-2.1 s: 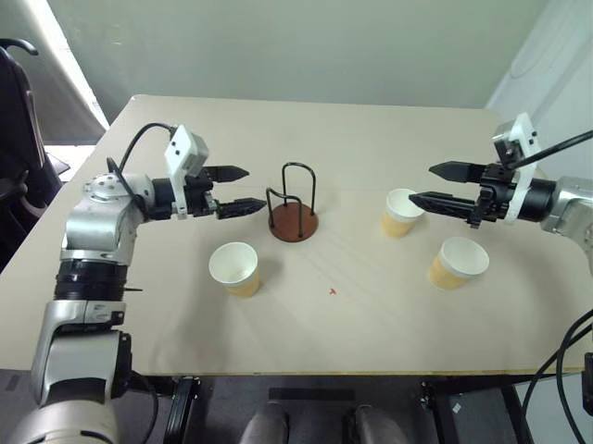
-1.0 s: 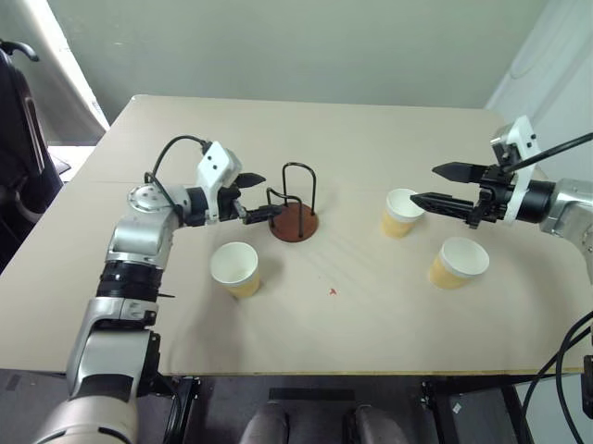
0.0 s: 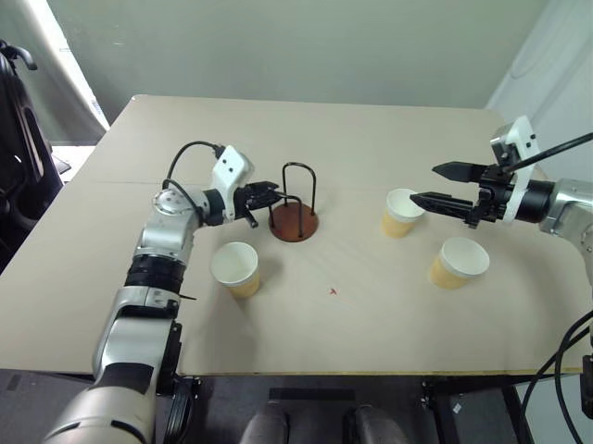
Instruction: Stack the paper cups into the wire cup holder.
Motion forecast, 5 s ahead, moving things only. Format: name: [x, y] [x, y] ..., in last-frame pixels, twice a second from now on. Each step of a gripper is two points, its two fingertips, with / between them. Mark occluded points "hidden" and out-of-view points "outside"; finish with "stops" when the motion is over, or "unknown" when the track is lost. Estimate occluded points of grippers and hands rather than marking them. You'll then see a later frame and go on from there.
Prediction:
wire cup holder with wooden base: [293, 207] [314, 219] [337, 238] [349, 271] [349, 275] [344, 281] [344, 287] stops
left gripper: [279, 186]/[283, 196] [304, 198]/[305, 202] [329, 213]/[330, 217] [347, 243]/[346, 248] [348, 246]/[346, 254] [346, 247]/[341, 269] [339, 236]/[329, 275] [321, 219]/[312, 259] [306, 202]/[299, 243] [310, 192]/[306, 233] [313, 193]/[309, 234]
right gripper: [432, 170]/[410, 197] [444, 181]/[422, 210] [461, 192]/[439, 223] [478, 191]/[457, 225] [471, 191]/[456, 229] [469, 189]/[457, 231] [464, 188]/[452, 231] [454, 188]/[441, 229] [451, 197]/[437, 238] [468, 236]/[457, 279] [469, 258]/[461, 293]

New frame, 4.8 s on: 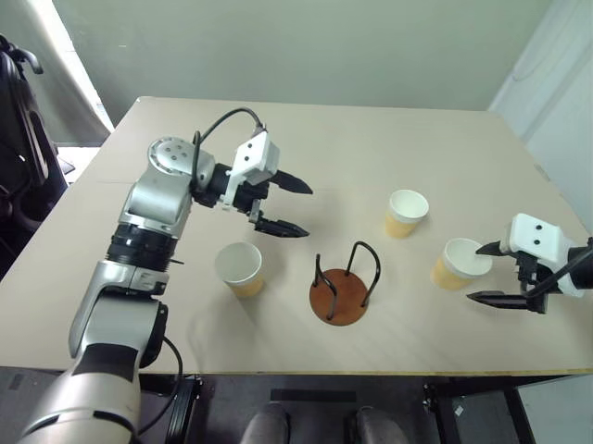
yellow and white paper cup: [461, 264] [461, 264] [453, 262] [430, 206] [401, 199] [382, 220] [363, 241] [343, 273] [340, 280] stops
yellow and white paper cup: [241, 269] [241, 269] [241, 269] [239, 270] [238, 271] [235, 272] [233, 273] [233, 273] [229, 273] stops
yellow and white paper cup: [407, 214] [407, 214] [407, 214] [405, 214] [404, 213] [401, 213] [399, 212] [399, 212] [396, 212] stops
left gripper: [313, 193]/[309, 234] [312, 193]/[309, 235] [311, 193]/[307, 234] [311, 196]/[308, 236] [307, 201]/[301, 242] [297, 207]/[287, 250] [287, 213]/[272, 257] [281, 212]/[267, 258] [253, 214]/[244, 260] [234, 228]/[227, 275] [236, 240]/[224, 288]
right gripper: [475, 253]/[466, 296] [461, 266]/[454, 288] [453, 265]/[447, 276] [437, 208]/[424, 221] [414, 197]/[399, 213] [396, 217]/[383, 232] [378, 236]/[366, 252] [357, 250]/[357, 271] [368, 202]/[364, 232] [385, 168]/[377, 201] [416, 156]/[407, 190]

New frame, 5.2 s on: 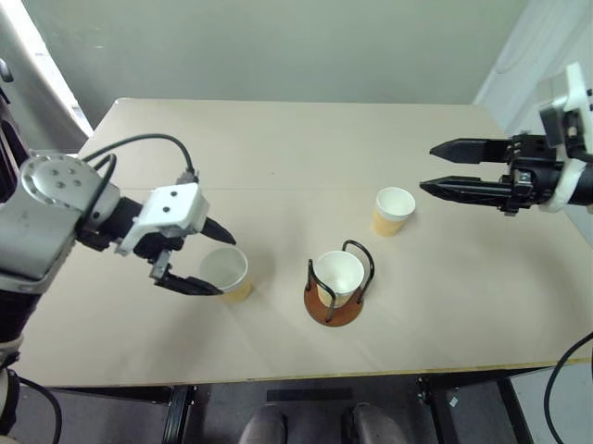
yellow and white paper cup: [226, 274] [226, 273] [227, 273] [228, 274] [231, 275] [241, 270] [285, 239] [327, 217] [353, 230] [347, 240] [341, 233]
left gripper: [236, 244]/[223, 293] [235, 263]/[219, 312] [237, 272]/[221, 319] [237, 275]/[224, 316] [236, 281]/[233, 302] [244, 277]/[248, 287] [285, 242]/[291, 257] [324, 218]/[331, 235] [350, 232]/[355, 249] [345, 243]/[348, 260] [338, 236]/[342, 253]
right gripper: [429, 152]/[419, 185] [440, 150]/[429, 184] [433, 175]/[426, 211] [426, 201]/[423, 237] [420, 205]/[418, 241] [417, 207]/[417, 243] [419, 208]/[419, 245] stops

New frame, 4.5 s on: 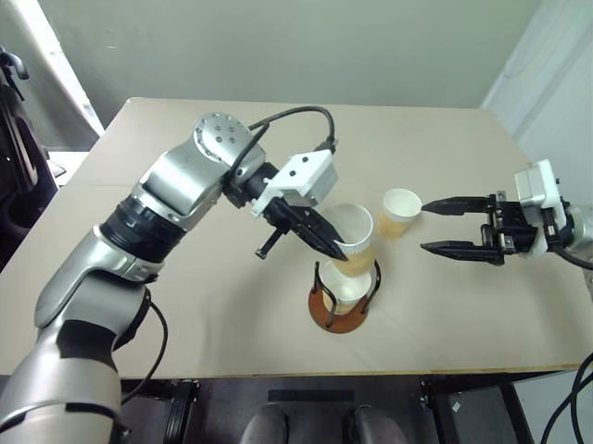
wire cup holder with wooden base: [342, 293] [341, 294] [341, 295] [340, 295] [340, 295] [331, 290] [332, 284] stops
yellow and white paper cup: [346, 287] [345, 287] [344, 288] [343, 288] [343, 288] [332, 285] [329, 282] stops
yellow and white paper cup: [347, 240] [341, 233] [336, 230] [335, 240] [335, 242] [329, 256] [335, 259] [333, 270] stops
left gripper: [345, 243]/[348, 260] [338, 236]/[342, 253] [332, 231]/[337, 250] [331, 241]/[335, 260] [331, 245]/[335, 263] [325, 260]/[326, 277] [343, 253]/[338, 266] [354, 240]/[330, 279] [332, 213]/[313, 257] [291, 201]/[283, 242] [273, 199]/[270, 241]
right gripper: [421, 208]/[420, 245] [421, 208]/[421, 245] [422, 208]/[422, 245] [422, 208]/[422, 245] [422, 207]/[421, 244] [423, 205]/[421, 242] [423, 204]/[421, 241] [423, 204]/[421, 241] [418, 199]/[413, 232] [411, 198]/[404, 227] [402, 197]/[393, 224]

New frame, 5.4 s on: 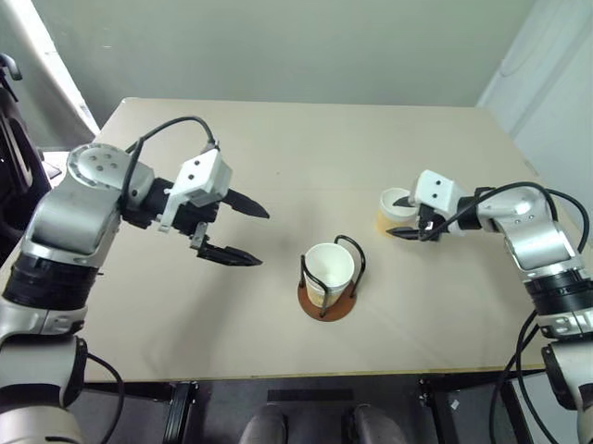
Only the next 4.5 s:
yellow and white paper cup: [397, 212] [393, 207] [391, 209] [382, 181] [349, 199] [350, 226] [337, 241] [341, 248] [332, 264] [330, 267]
left gripper: [270, 217]/[263, 263] [267, 217]/[261, 264] [264, 216]/[259, 261] [267, 207]/[261, 253] [272, 207]/[267, 253] stops
right gripper: [392, 204]/[385, 231] [393, 213]/[389, 218] [393, 211]/[389, 217] [396, 178]/[390, 189] [372, 189]/[366, 202] [367, 218]/[361, 230] [355, 234]/[350, 245] [359, 243]/[355, 254] [349, 232]/[353, 268] [349, 211]/[348, 248]

